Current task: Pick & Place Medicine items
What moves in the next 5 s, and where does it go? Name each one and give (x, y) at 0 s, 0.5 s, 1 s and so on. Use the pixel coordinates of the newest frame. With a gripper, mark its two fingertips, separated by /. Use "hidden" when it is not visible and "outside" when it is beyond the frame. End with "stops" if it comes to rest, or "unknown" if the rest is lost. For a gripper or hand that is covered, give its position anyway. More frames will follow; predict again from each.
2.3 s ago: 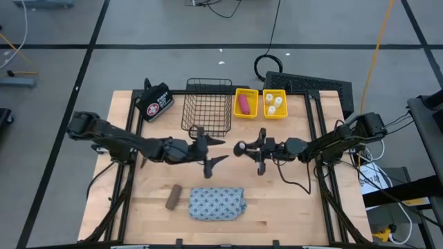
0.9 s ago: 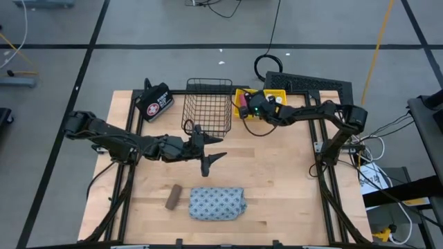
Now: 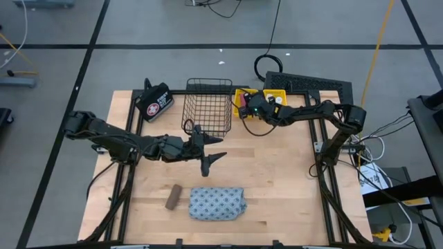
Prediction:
robot's left gripper: (224, 139)/(227, 152) (224, 139)/(227, 152) (224, 139)/(227, 152) (224, 139)/(227, 152) (224, 139)/(227, 152) (224, 139)/(227, 152) (224, 139)/(227, 152) (225, 145)/(226, 158) (202, 166)/(202, 178) (178, 187)/(184, 196) (168, 196)/(176, 203)
robot's right gripper: (247, 102)/(251, 101) (246, 103)/(252, 100) (243, 104)/(251, 101) (239, 100)/(246, 96) (242, 102)/(248, 99) (245, 111)/(250, 108) (241, 107)/(246, 103) (247, 150)/(246, 143) (274, 167)/(269, 160) stops

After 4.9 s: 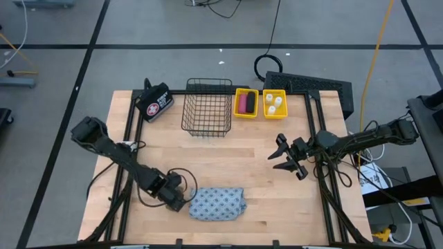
brown bandage roll: (174, 197) (174, 197) (174, 197) (173, 193) (170, 187) stops
robot's left gripper: (166, 195)/(174, 202) (173, 198)/(180, 206) (178, 197)/(183, 206) (183, 178)/(187, 188) (190, 159)/(196, 168) (166, 178)/(173, 186) (155, 184)/(165, 191) (163, 186)/(171, 192) (165, 184)/(173, 190) (166, 185)/(174, 191) (165, 187)/(173, 194)

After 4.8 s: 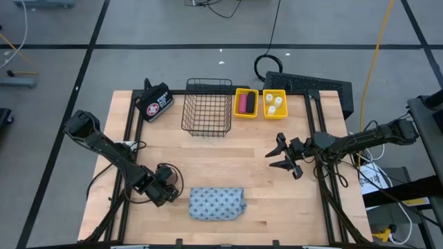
brown bandage roll: (170, 187) (169, 185) (170, 183) (193, 172) (221, 168) (234, 166) (242, 163) (243, 163) (247, 159) (253, 155) (259, 153)
robot's left gripper: (166, 184)/(174, 191) (163, 189)/(171, 195) (167, 189)/(170, 191) (192, 176)/(194, 179) (218, 170)/(218, 173) (230, 170)/(230, 173) (233, 163)/(234, 167) (233, 163)/(233, 167) (234, 159)/(234, 163) (236, 156)/(237, 162) (232, 147)/(233, 153)
robot's right gripper: (269, 164)/(266, 156) (269, 164)/(266, 156) (269, 164)/(266, 156) (269, 162)/(266, 155) (261, 155)/(259, 147) (253, 164)/(250, 152) (244, 169)/(241, 157) (242, 163)/(241, 159) (248, 159)/(248, 157) (260, 156)/(260, 154) (267, 153)/(266, 151)

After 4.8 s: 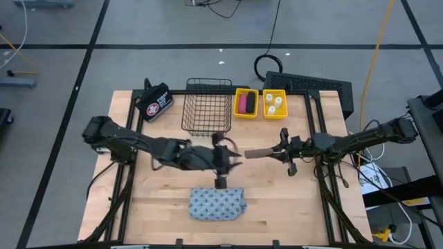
brown bandage roll: (259, 153) (259, 153) (254, 153) (253, 154) (252, 154) (250, 155) (249, 160) (247, 163) stops
robot's left gripper: (242, 154)/(243, 160) (222, 145)/(222, 151) (238, 149)/(239, 161) (242, 143)/(244, 157) (243, 146)/(244, 159) (243, 153)/(243, 155) (242, 161)/(242, 163) stops
robot's right gripper: (265, 152)/(265, 150) (266, 152)/(266, 150) (261, 152)/(260, 150) (261, 154)/(260, 152) (257, 155)/(257, 153) (257, 155)/(256, 152) (260, 157)/(258, 148) (255, 148)/(255, 136) (251, 160)/(250, 149) (247, 165)/(246, 155) (248, 164)/(248, 157)

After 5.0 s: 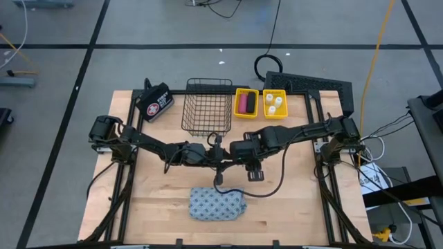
brown bandage roll: (246, 162) (246, 162) (246, 162) (249, 160) (241, 123) (238, 101) (242, 101) stops
robot's left gripper: (241, 160)/(241, 162) (241, 160)/(241, 162) (240, 159)/(241, 163) (222, 144)/(222, 150) (214, 140)/(215, 145) (194, 132)/(196, 137) (188, 129)/(191, 133) (189, 128)/(191, 133) (189, 128)/(191, 133) (189, 132)/(192, 137) (191, 132)/(194, 136)
robot's right gripper: (248, 164)/(248, 157) (247, 166)/(246, 158) (246, 165)/(246, 163) (249, 162)/(249, 160) (228, 129)/(229, 127) (236, 95)/(238, 95) (246, 98)/(248, 98) (246, 100)/(250, 99) (243, 99)/(250, 98) (236, 121)/(237, 115) (254, 179)/(248, 170)

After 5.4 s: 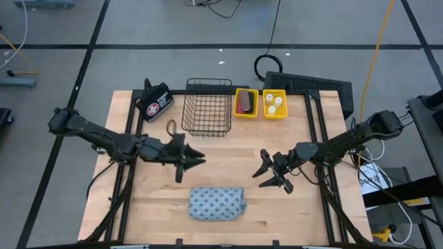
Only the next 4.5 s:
robot's left gripper: (206, 154)/(206, 159) (214, 188)/(214, 195) (219, 202)/(218, 221) (229, 205)/(228, 225) (219, 192)/(219, 211) (217, 196)/(217, 214) (216, 195)/(216, 212) (222, 206)/(222, 210) (222, 203)/(222, 207) (219, 193)/(219, 197)

